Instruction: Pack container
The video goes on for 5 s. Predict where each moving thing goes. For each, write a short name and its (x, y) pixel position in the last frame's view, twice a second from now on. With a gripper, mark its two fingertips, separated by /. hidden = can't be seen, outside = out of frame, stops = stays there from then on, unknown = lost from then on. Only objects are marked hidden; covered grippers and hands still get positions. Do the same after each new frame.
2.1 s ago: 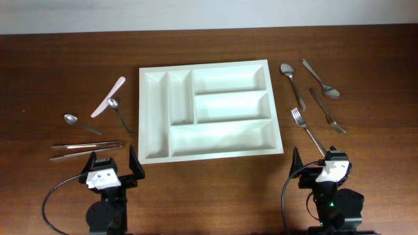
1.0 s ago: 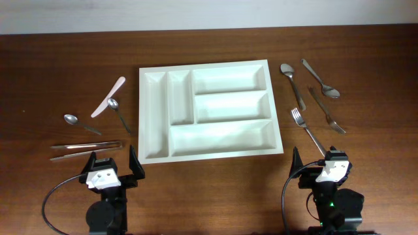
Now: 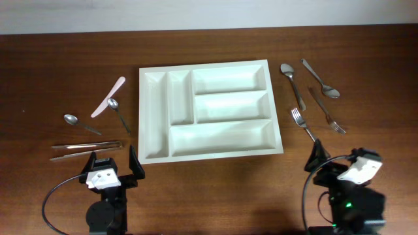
large metal spoon: (321, 79) (321, 79) (321, 79) (321, 79) (321, 79) (319, 77) (315, 75) (312, 72) (310, 70) stops
robot's right gripper: (318, 140)/(352, 149) (328, 106)/(368, 119) (329, 71)/(360, 87) (347, 75)/(365, 96) (341, 77)/(353, 97) (327, 78)/(337, 96) (321, 79)/(329, 92) (324, 84)/(326, 89) (323, 85)/(326, 90) (322, 83)/(325, 89) (320, 84)/(322, 90)

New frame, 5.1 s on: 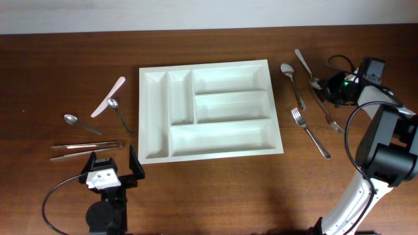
large metal spoon: (309, 70) (305, 66) (304, 65) (302, 63) (300, 60) (301, 43) (267, 54) (242, 72) (238, 81) (233, 84) (230, 84)
robot's right gripper: (318, 82)/(320, 88) (313, 83)/(313, 84) (313, 84)/(313, 84) (312, 81)/(312, 81) (309, 81)/(309, 81) (316, 57)/(316, 57) (285, 69)/(285, 69) (265, 83)/(265, 83) (264, 78)/(264, 78) (259, 77)/(270, 78) (275, 79)/(290, 79)

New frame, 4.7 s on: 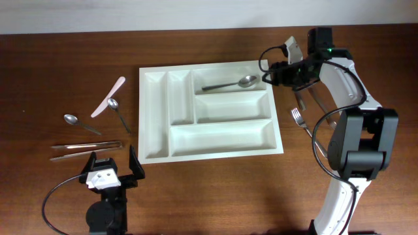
robot's right gripper: (264, 79)/(277, 80) (281, 72)/(297, 72) (294, 71)/(310, 71) (288, 79)/(303, 79) (285, 82)/(299, 83) (288, 84)/(295, 85) (291, 87)/(291, 87) (291, 87)/(291, 87) (297, 59)/(297, 59) (289, 65)/(301, 66) (287, 68)/(299, 69)

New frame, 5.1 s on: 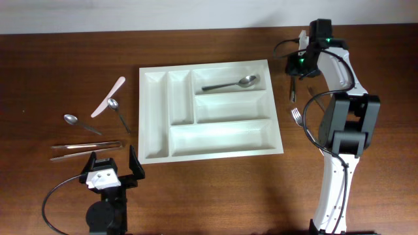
large metal spoon: (293, 78) (292, 78) (291, 79) (294, 72) (290, 65) (281, 58) (269, 53) (243, 58) (236, 65) (230, 83) (229, 89)
robot's right gripper: (286, 70)/(298, 71) (290, 71)/(293, 72) (291, 73)/(292, 73) (293, 69)/(293, 69) (295, 62)/(295, 62) (291, 52)/(291, 52) (259, 47)/(259, 47) (232, 56)/(232, 56) (229, 62)/(229, 62) (226, 71)/(229, 59) (233, 55)/(250, 42)

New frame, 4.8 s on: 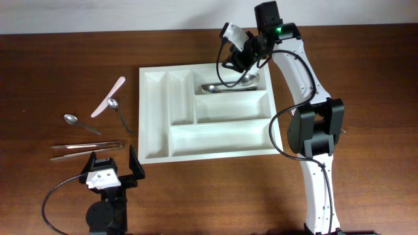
metal fork: (327, 111) (327, 111) (327, 111) (327, 111) (327, 111) (326, 111) (323, 111) (321, 109) (323, 92) (305, 67) (260, 67)
robot's right gripper: (223, 63)/(232, 50) (283, 55)/(308, 50) (308, 68)/(334, 71) (302, 95)/(324, 99) (308, 103)/(328, 105) (312, 109)/(325, 110) (318, 113)/(320, 113) (319, 112)/(319, 112) (321, 90)/(321, 90) (306, 58)/(306, 58) (254, 67)/(254, 67)

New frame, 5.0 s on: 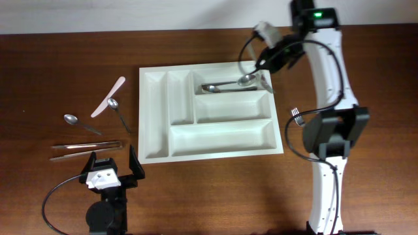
metal fork: (260, 67) (236, 84) (238, 107) (238, 110) stops
robot's right gripper: (254, 67)/(254, 67) (233, 87)/(233, 87) (237, 111)/(236, 108) (232, 105)/(234, 82) (239, 77)/(255, 63) (296, 68)/(323, 62) (304, 69)/(334, 66) (301, 94)/(329, 92) (305, 114)/(332, 113) (298, 134)/(320, 132) (299, 129)/(319, 124)

